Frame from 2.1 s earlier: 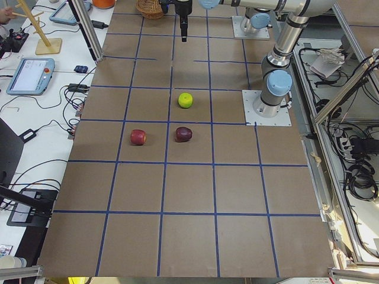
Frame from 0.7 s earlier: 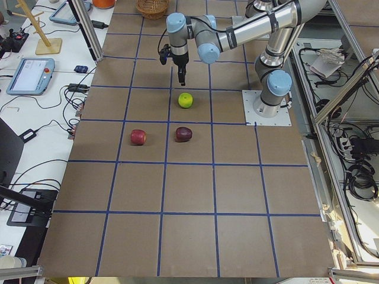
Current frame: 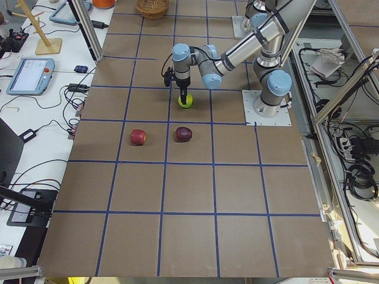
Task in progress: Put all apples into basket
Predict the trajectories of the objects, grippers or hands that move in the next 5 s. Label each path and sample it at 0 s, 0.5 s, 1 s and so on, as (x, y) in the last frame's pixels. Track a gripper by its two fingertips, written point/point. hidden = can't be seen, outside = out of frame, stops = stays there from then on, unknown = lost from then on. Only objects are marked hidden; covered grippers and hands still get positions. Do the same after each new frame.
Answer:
green apple: (185, 100) (185, 100) (181, 87) (177, 72) (172, 57) (172, 57) (172, 57) (172, 57) (172, 57) (172, 57) (171, 49)
robot's left gripper: (184, 104)/(185, 93) (184, 107)/(184, 96) (177, 96)/(176, 85) (173, 70)/(171, 61) (173, 63)/(170, 54) (170, 63)/(165, 53) (166, 73)/(163, 62) (165, 89)/(165, 79) (169, 113)/(171, 101) (179, 137)/(180, 124) (180, 140)/(181, 126)
robot's right gripper: outside outside outside outside outside outside (175, 13)/(176, 5) (171, 35)/(174, 27) (171, 54)/(174, 46) (173, 60)/(176, 52) (172, 63)/(175, 55)

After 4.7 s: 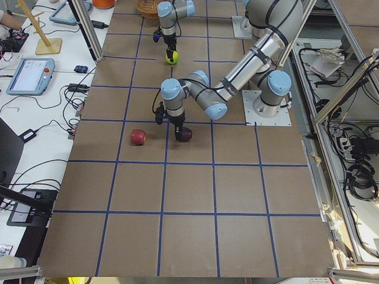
green apple: (172, 57) (170, 43) (168, 33) hidden hidden hidden hidden hidden hidden hidden hidden
dark red apple: (184, 134) (184, 134) (182, 126) (175, 96) (168, 67) (173, 60) hidden hidden hidden hidden (175, 59)
robot's left gripper: (181, 140)/(181, 126) (181, 141)/(181, 126) (182, 139)/(182, 128) (171, 112)/(170, 101) (168, 74)/(163, 66) (174, 63)/(170, 55) (174, 61)/(170, 51) (167, 64)/(162, 53) (152, 90)/(151, 77) (137, 123)/(143, 110) (134, 141)/(141, 127)
robot's right gripper: (173, 63)/(175, 54) (171, 58)/(174, 51) (163, 22)/(167, 15) outside outside outside outside (162, 7)/(162, 1) (171, 31)/(169, 25) (178, 53)/(175, 46) (180, 61)/(177, 54)

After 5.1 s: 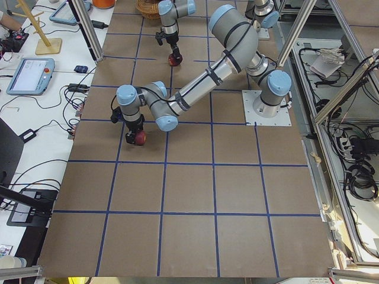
bright red apple: (138, 137) (143, 122) (149, 106) (155, 89) (168, 68) (176, 55) stops
robot's left gripper: (134, 143)/(141, 130) (136, 145)/(142, 132) (141, 131)/(145, 120) (156, 96)/(157, 86) (172, 68)/(170, 60) (178, 61)/(176, 53) (176, 53)/(174, 43) (181, 39)/(180, 29) (186, 42)/(186, 30) (179, 43)/(180, 32) (178, 46)/(178, 34)
robot's right gripper: (179, 63)/(176, 56) (175, 64)/(173, 58) (168, 36)/(167, 28) (161, 4)/outside (157, 1)/outside (156, 2)/outside outside (160, 8)/(159, 1) (168, 32)/(167, 25) (175, 49)/(174, 43) (180, 58)/(178, 52)

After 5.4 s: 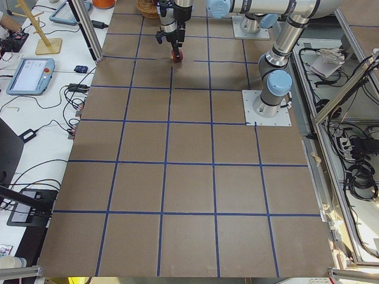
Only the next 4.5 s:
bright red apple: (177, 55) (168, 32) (160, 9) hidden hidden hidden (147, 4) stops
robot's right gripper: (179, 61)/(177, 55) (169, 42)/(169, 35) (160, 7)/(162, 1) (155, 3)/outside (153, 5)/outside (154, 0)/outside outside outside outside outside

